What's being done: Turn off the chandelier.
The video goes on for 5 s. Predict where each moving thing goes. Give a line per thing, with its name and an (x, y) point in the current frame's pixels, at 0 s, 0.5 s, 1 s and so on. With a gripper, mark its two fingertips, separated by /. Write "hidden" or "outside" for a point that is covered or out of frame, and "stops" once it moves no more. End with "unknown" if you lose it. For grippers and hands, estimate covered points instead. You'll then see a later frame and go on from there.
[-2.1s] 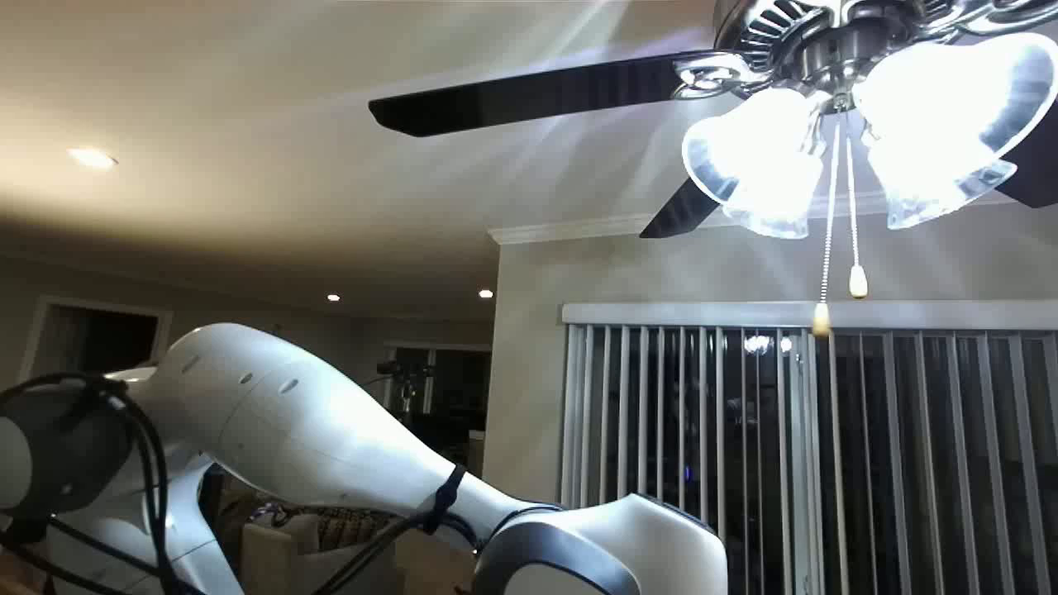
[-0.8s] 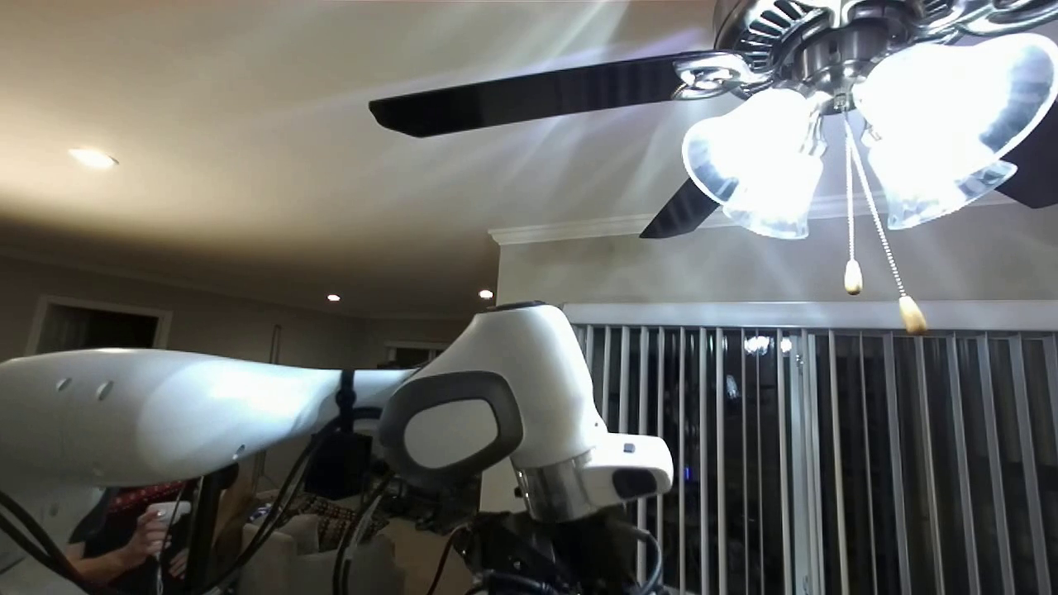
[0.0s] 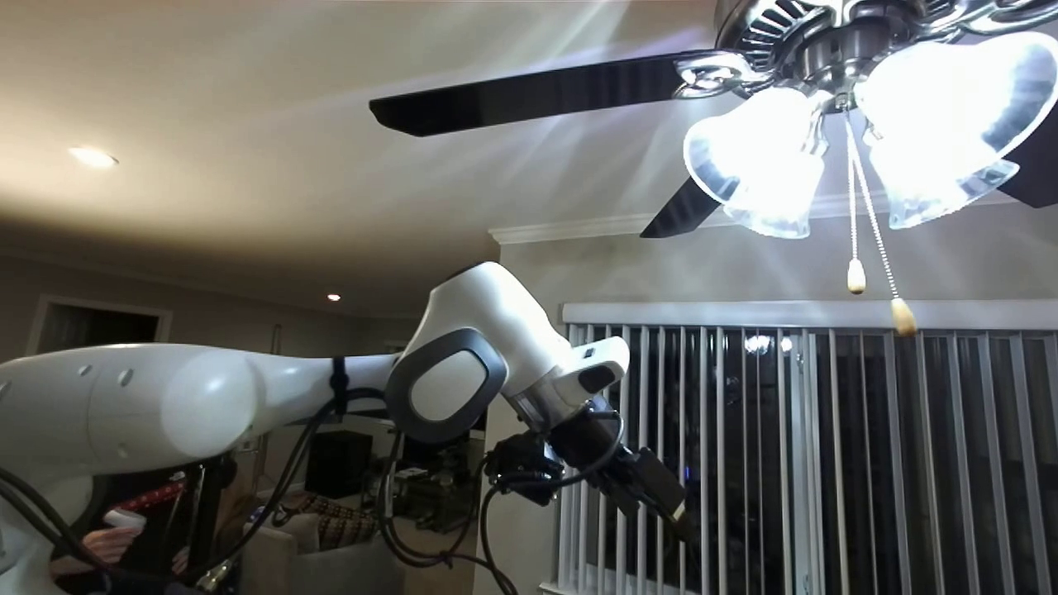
long pull chain with wooden knob: (880, 233) (821, 235) (884, 233) (821, 235) (833, 235) (851, 236) (843, 236) (838, 236) (848, 235) (858, 235) (866, 235)
gripper: (687, 535)/(638, 515) (716, 537)/(668, 509) (678, 479)/(643, 451) (655, 424)/(626, 405) (654, 425)/(627, 408) (652, 447)/(626, 432) (652, 447)/(626, 432) (641, 382)/(617, 378) (663, 302)/(643, 318) (715, 314)/(696, 332) (734, 301)/(715, 322)

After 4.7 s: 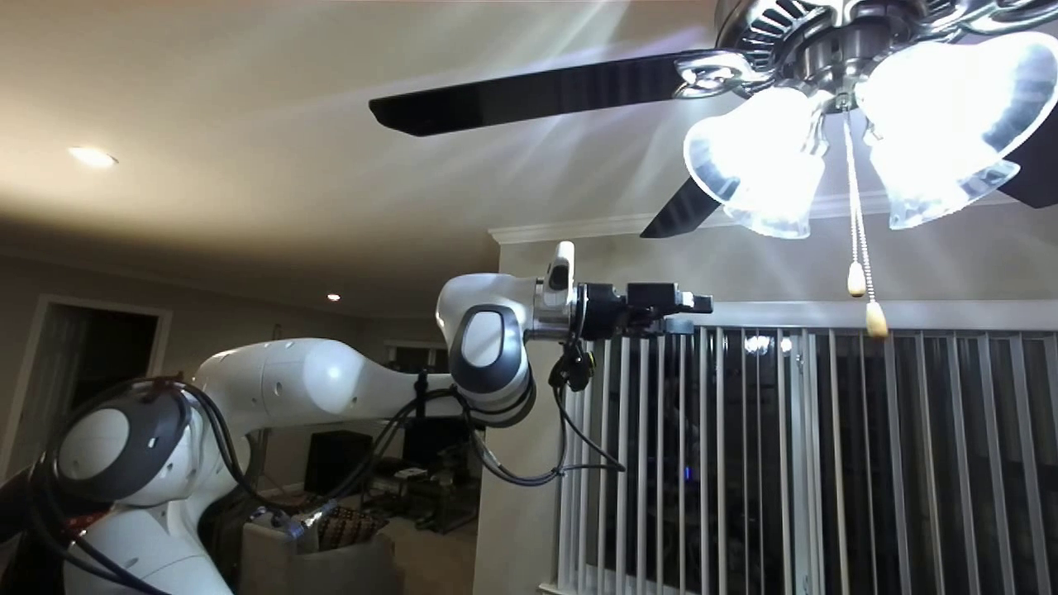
long pull chain with wooden knob: (863, 235) (868, 235) (873, 235) (843, 235) (849, 236) (833, 235) (862, 235) (842, 235) stops
gripper: (712, 306)/(694, 326) (752, 294)/(731, 315) (769, 292)/(746, 313) (769, 292)/(745, 313) (785, 274)/(764, 302) (862, 284)/(835, 317) (869, 275)/(840, 308) (878, 286)/(850, 314) (884, 299)/(871, 311) stops

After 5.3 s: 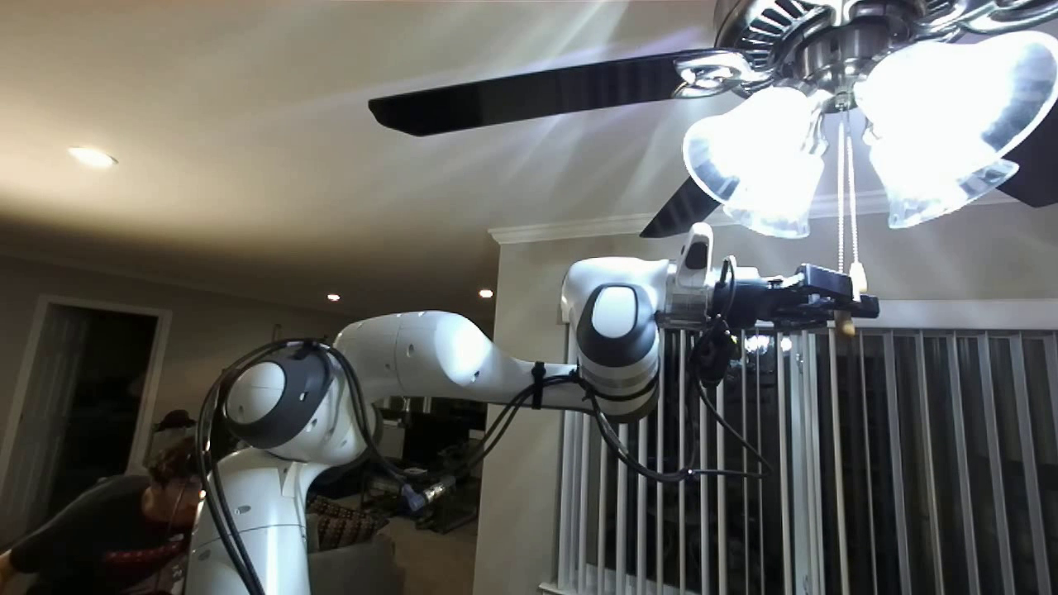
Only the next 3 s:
gripper: (882, 306)/(879, 309) (887, 304)/(876, 314) (886, 306)/(880, 312) (887, 320)/(881, 325) (886, 319)/(880, 324) (892, 339)/(869, 356) (900, 355)/(865, 379)

